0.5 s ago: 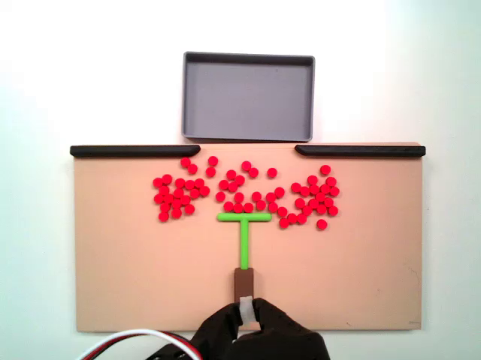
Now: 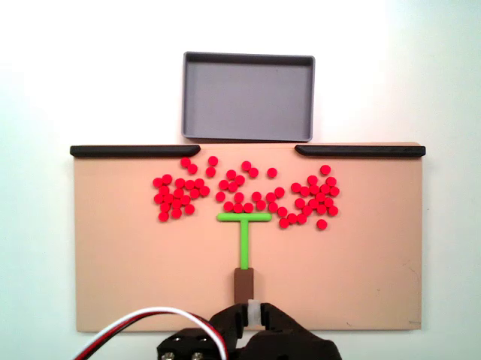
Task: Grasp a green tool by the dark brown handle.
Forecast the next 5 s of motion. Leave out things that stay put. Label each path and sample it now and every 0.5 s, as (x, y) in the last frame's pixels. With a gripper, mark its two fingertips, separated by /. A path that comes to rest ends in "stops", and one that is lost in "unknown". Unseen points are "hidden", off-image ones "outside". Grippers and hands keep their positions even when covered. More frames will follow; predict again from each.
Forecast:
black robot gripper: (251, 301)/(257, 301) (251, 308)/(257, 308) (250, 316)/(256, 315) (250, 323)/(256, 322) (254, 314)/(260, 314) (251, 306)/(261, 306) (239, 301)/(256, 301) (228, 296)/(254, 296) (227, 294)/(260, 294) (225, 290)/(261, 289) (225, 284)/(261, 283)

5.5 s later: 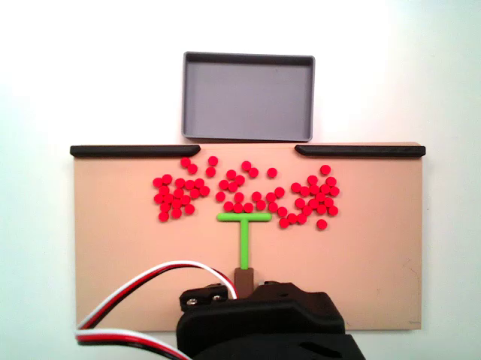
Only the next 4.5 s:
green T-shaped tool with dark brown handle: (244, 256) (244, 256) (244, 256) (245, 256) (246, 256) (247, 262) (249, 279) (252, 292) (259, 292) (257, 291)
black robot gripper: (226, 283)/(262, 282) (230, 282)/(261, 281) (235, 282)/(259, 281) (236, 282)/(259, 280) (236, 281)/(260, 280) (237, 289)/(261, 287) (239, 307)/(264, 305) (242, 322)/(267, 320) (247, 321)/(274, 321) (242, 320)/(270, 320)

